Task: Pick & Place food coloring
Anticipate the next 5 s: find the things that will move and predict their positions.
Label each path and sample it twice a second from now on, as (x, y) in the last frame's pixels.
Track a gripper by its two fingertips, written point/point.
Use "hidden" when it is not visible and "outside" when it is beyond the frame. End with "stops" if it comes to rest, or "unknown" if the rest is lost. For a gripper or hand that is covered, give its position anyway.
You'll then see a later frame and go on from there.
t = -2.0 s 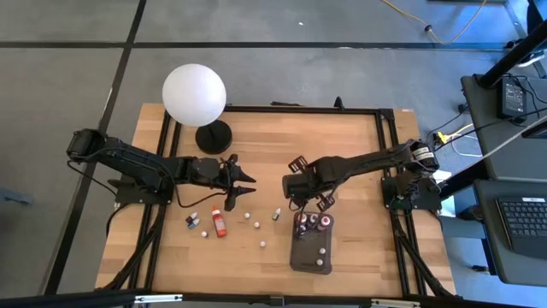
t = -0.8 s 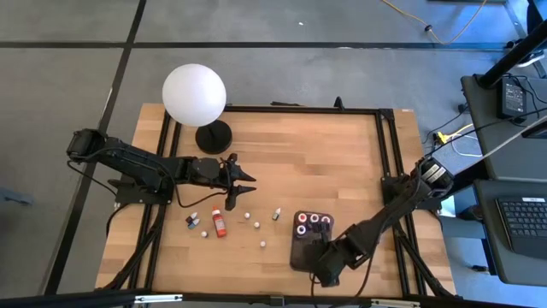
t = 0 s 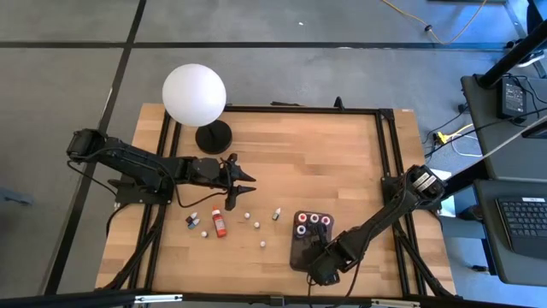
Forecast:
robot's left gripper: (256, 181)/(256, 188) (256, 181)/(256, 188) (256, 181)/(256, 188) (256, 184)/(256, 192) (257, 184)/(256, 191) (255, 192)/(255, 198) (255, 193)/(255, 199) (256, 191)/(254, 202) (255, 194)/(252, 208) (251, 201)/(249, 215) (251, 206)/(249, 220)
robot's right gripper: (314, 256)/(314, 252) (317, 258)/(316, 254) (317, 260)/(315, 252) (325, 257)/(322, 248) (332, 249)/(331, 240) (332, 238)/(331, 230) stops

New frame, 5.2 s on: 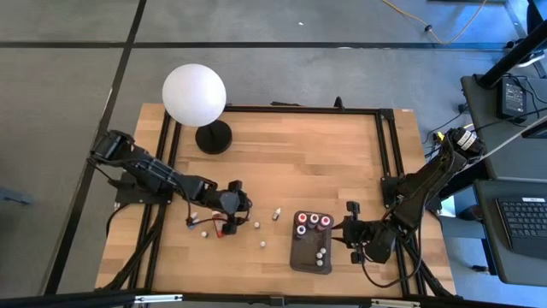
dark gray tray: (311, 242) (311, 242) (311, 242) (311, 242) (311, 242) (311, 242) (304, 240) (298, 238) stops
large red-collared bottle: (302, 219) (302, 219) (302, 219) (302, 219) (302, 219) (302, 219) (295, 217) (290, 216) stops
large red-collared bottle: (313, 221) (313, 221) (313, 221) (313, 221) (313, 221) (313, 221) (306, 218) (301, 216) stops
large red-collared bottle: (324, 222) (324, 222) (324, 222) (324, 222) (324, 222) (324, 222) (316, 220) (311, 219) stops
large purple bottle: (300, 231) (300, 231) (300, 231) (300, 231) (300, 231) (300, 231) (292, 229) (287, 228) stops
small white-capped bottle: (322, 251) (322, 251) (322, 251) (322, 251) (322, 251) (322, 251) (315, 248) (311, 246) (311, 246) (309, 247) (304, 249)
small white-capped bottle: (319, 263) (319, 263) (319, 263) (319, 263) (319, 263) (319, 263) (312, 261) (308, 259) (308, 259) (302, 260) (293, 262)
small white-capped bottle: (319, 255) (319, 255) (319, 255) (319, 255) (319, 255) (319, 255) (311, 253) (307, 252) (307, 252) (305, 252) (302, 254)
small white-capped bottle: (247, 216) hidden hidden hidden hidden hidden hidden (249, 212) (273, 235) hidden hidden
robot's left gripper: (250, 207)/(249, 220) (249, 209)/(248, 220) (249, 213)/(249, 217) (249, 213)/(249, 217) (250, 214)/(249, 217) (250, 215)/(249, 219) (249, 215)/(249, 218) (252, 211)/(251, 214) (275, 230)/(273, 233) (291, 249)/(290, 253) (290, 251)/(289, 255)
robot's right gripper: (332, 238)/(331, 229) (332, 238)/(331, 229) (332, 238)/(331, 229) (332, 238)/(331, 229) (338, 247)/(337, 239) (333, 246)/(333, 238) (323, 242)/(323, 235) (318, 239)/(319, 232) stops

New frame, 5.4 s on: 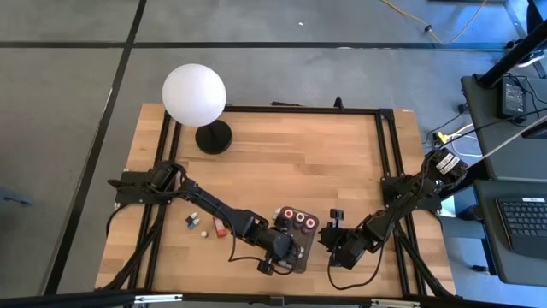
robot's left gripper: (289, 250)/(288, 254) (289, 249)/(288, 254) (289, 249)/(287, 255) (289, 248)/(286, 255) (268, 227)/(267, 236) (254, 216)/(254, 226) (258, 209)/(259, 221) (258, 218)/(258, 230) (259, 223)/(259, 229) (258, 224)/(258, 228) (275, 240)/(274, 244)

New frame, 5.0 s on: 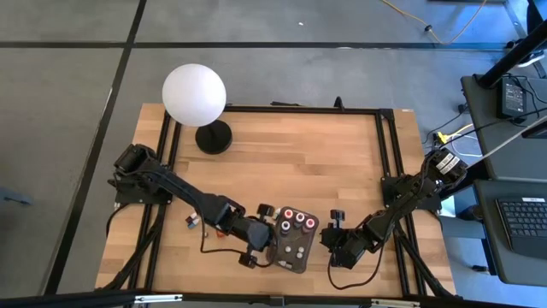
small white-capped bottle: (301, 250) (301, 250) (295, 250) (288, 251) stops
small white-capped bottle: (285, 264) (285, 264) (278, 262) (269, 260) stops
small white-capped bottle: (299, 255) (299, 255) (294, 256) (286, 257) stops
small white-capped bottle: (288, 249) (288, 249) hidden hidden hidden (277, 246) stops
robot's left gripper: (275, 240)/(274, 244) (281, 244)/(280, 248) (280, 244)/(279, 248) (281, 245)/(279, 250) (279, 242)/(277, 248) (256, 232)/(254, 238) (249, 225)/(248, 236) (248, 228)/(247, 239) (250, 232)/(249, 240) (251, 234)/(250, 237) (253, 228)/(253, 231)

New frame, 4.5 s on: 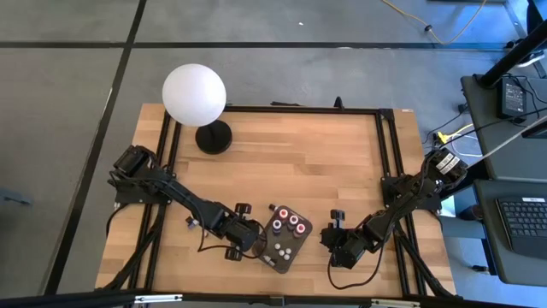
large red-collared bottle: (283, 215) (283, 215) (283, 215) (282, 214) (282, 214) (282, 214) (282, 214) (282, 214) (282, 214) (286, 212) (299, 211)
large red-collared bottle: (292, 222) (292, 222) (292, 222) (291, 222) (291, 222) (291, 222) (291, 222) (291, 222) (291, 222) (294, 221) (305, 222)
large purple bottle: (277, 226) (277, 226) (277, 226) (275, 224) (273, 223) (273, 223) (273, 223) (273, 223) (273, 223) (277, 221) (289, 216)
small white-capped bottle: (269, 260) (269, 260) (269, 260) hidden hidden hidden hidden (261, 256) (261, 256) (262, 252) (266, 240)
small white-capped bottle: (286, 257) (286, 257) (286, 257) (281, 256) (278, 256) (278, 256) (278, 256) (278, 256) (278, 256) (279, 253) (280, 247)
small white-capped bottle: (277, 246) (277, 246) (277, 246) hidden hidden hidden hidden (274, 243) (274, 243) (276, 240) (282, 234)
small white-capped bottle: (281, 252) (281, 252) (281, 252) hidden hidden hidden hidden (273, 251) (273, 251) (274, 248) (278, 241)
small white-capped bottle: hidden hidden hidden hidden hidden hidden hidden (267, 246) (267, 246) (268, 243) (273, 234)
robot's left gripper: (251, 234)/(250, 237) (253, 228)/(253, 231) (266, 236)/(265, 239) (269, 244)/(269, 247) (270, 243)/(268, 247) (269, 243)/(268, 248) (270, 242)/(268, 250) (253, 249)/(252, 257) (245, 254)/(246, 262) (251, 235)/(252, 243) (257, 224)/(258, 231)
robot's right gripper: (321, 242)/(321, 234) (321, 242)/(321, 234) (321, 242)/(321, 234) (320, 242)/(321, 234) (320, 242)/(321, 234) (321, 242)/(321, 234) (321, 242)/(321, 234) (321, 242)/(321, 234) (315, 232)/(316, 224) (311, 240)/(309, 232) (316, 251)/(314, 243)

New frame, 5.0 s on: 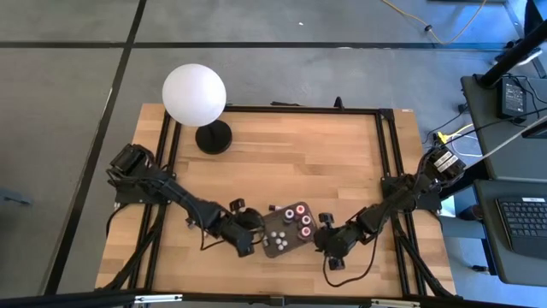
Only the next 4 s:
large red-collared bottle: (299, 211) (306, 213) stops
robot's left gripper: (257, 224)/(258, 231) (265, 220)/(266, 227) (257, 216)/(258, 223) (260, 207)/(260, 214) (259, 202)/(260, 209) (265, 197)/(264, 204) (274, 201)/(272, 208) (275, 203)/(273, 210) (274, 206)/(272, 212)
robot's right gripper: (316, 251)/(314, 243) (324, 263)/(323, 255) stops

